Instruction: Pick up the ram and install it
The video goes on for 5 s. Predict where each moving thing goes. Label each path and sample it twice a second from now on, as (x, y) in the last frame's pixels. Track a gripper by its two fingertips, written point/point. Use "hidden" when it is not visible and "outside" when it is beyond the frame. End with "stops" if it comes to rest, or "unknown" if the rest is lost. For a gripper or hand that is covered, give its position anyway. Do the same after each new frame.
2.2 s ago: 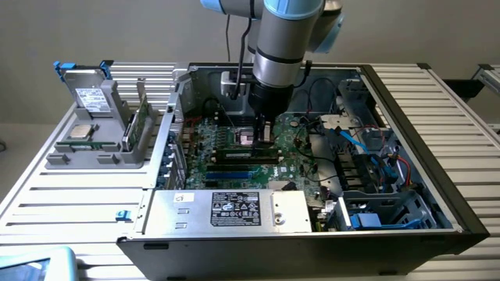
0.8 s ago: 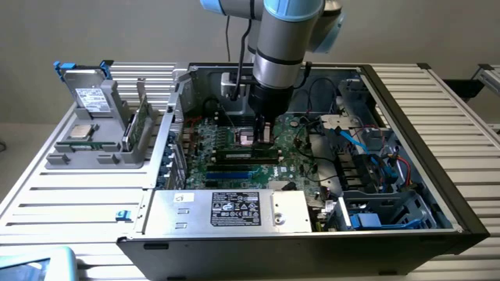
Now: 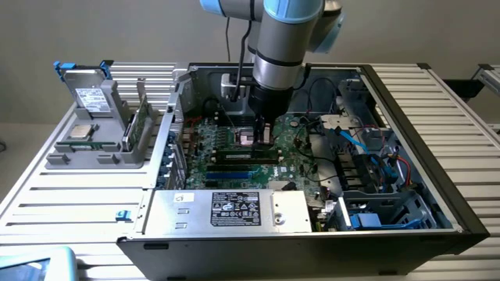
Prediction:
gripper: (256, 153)/(256, 155) (255, 154)/(256, 155) (255, 154)/(256, 155) (255, 152)/(256, 157) (258, 150)/(258, 155) (260, 150)/(261, 154) (262, 148)/(263, 152) (264, 146)/(264, 150) stops

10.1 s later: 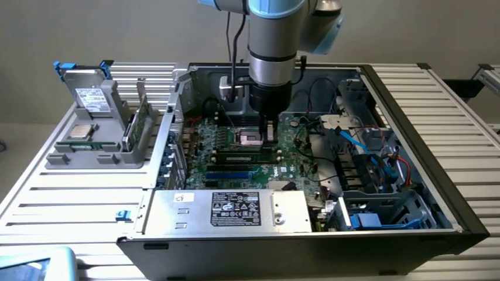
gripper: (265, 152)/(265, 152) (258, 150)/(258, 150) (248, 150)/(248, 151) (245, 151)/(245, 151) (244, 152)/(244, 152) (244, 152)/(244, 152) (243, 152)/(243, 153) (243, 153)/(243, 154) (243, 154)/(243, 154) (244, 147)/(244, 148) (247, 143)/(247, 143)

